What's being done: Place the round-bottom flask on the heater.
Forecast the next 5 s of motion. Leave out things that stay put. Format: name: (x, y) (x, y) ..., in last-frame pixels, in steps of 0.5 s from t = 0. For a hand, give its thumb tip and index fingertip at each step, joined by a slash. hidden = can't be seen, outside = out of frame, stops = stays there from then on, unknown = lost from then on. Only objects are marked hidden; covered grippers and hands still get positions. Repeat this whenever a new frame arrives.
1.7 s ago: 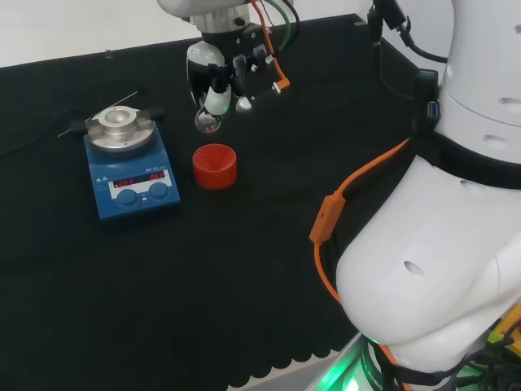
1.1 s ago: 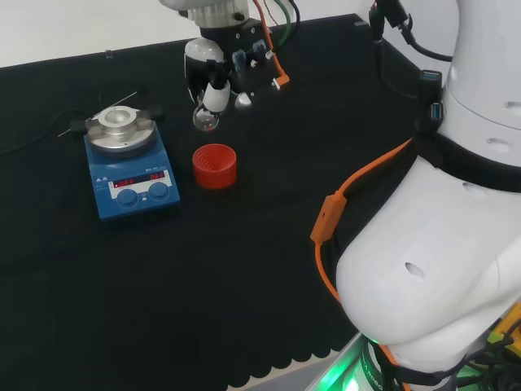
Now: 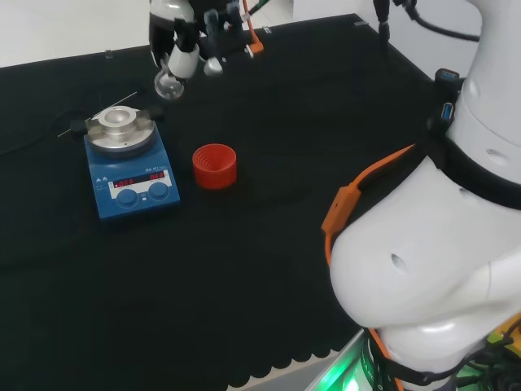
round-bottom glass flask: (168, 83) (168, 77) (168, 70) (168, 64) (162, 60) (151, 58) (142, 58) (135, 52) (133, 50) (128, 51) (120, 51)
five-fingered robot hand: (160, 67)/(173, 76) (161, 61)/(173, 69) (161, 54)/(173, 62) (161, 48)/(173, 55) (155, 44)/(167, 51) (145, 41)/(157, 48) (135, 41)/(148, 48) (128, 35)/(141, 43) (126, 33)/(138, 40) (121, 33)/(133, 40) (113, 34)/(126, 41)

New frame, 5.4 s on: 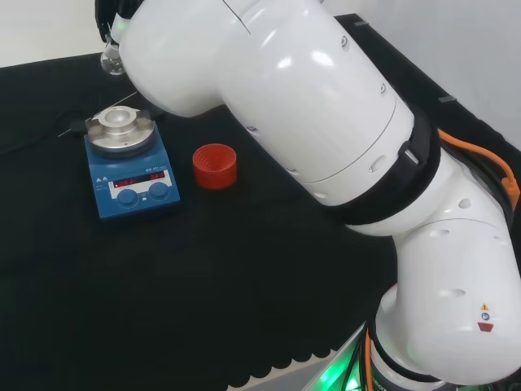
round-bottom glass flask: (114, 59) (113, 72) (113, 82) (115, 87) (112, 88) (103, 82) (103, 83) (104, 86) (105, 88) (105, 92) (112, 98)
five-fingered robot hand: (107, 42)/(120, 49) (106, 55)/(118, 63) (106, 66)/(118, 73) (107, 71)/(119, 79) (103, 72)/(115, 79) (94, 67)/(107, 74) (93, 68)/(106, 75) (94, 70)/(107, 78) (95, 73)/(108, 80) (95, 77)/(108, 84) (103, 85)/(115, 92)

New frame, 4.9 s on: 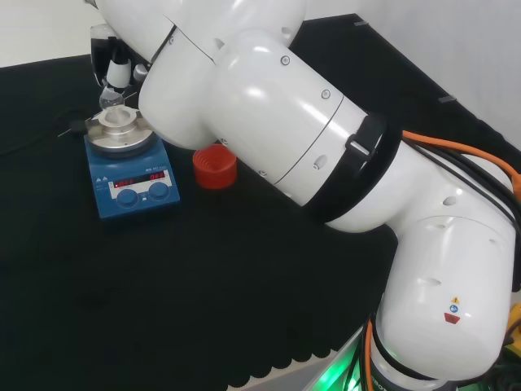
round-bottom glass flask: (112, 98) (114, 100) (116, 103) (116, 105) (113, 107) (115, 109) stops
five-fingered robot hand: (103, 84)/(115, 91) (105, 87)/(117, 94) (107, 90)/(119, 97) (105, 93)/(118, 100) (101, 96)/(115, 103) (103, 99)/(116, 105) (103, 101)/(117, 108) (102, 103)/(116, 109) (104, 101)/(118, 108) (96, 93)/(112, 107) (91, 75)/(112, 105)

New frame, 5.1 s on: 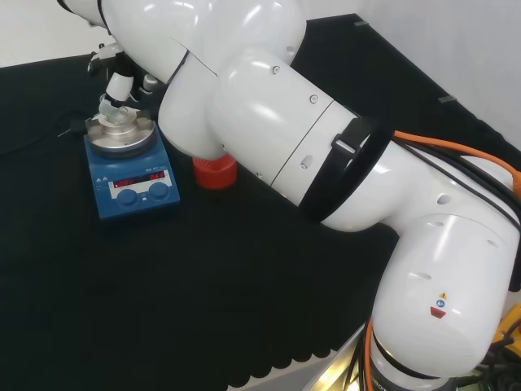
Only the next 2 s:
five-fingered robot hand: (90, 71)/(112, 105) (109, 66)/(118, 104) (124, 62)/(125, 97) (139, 57)/(133, 90) (150, 54)/(139, 84)

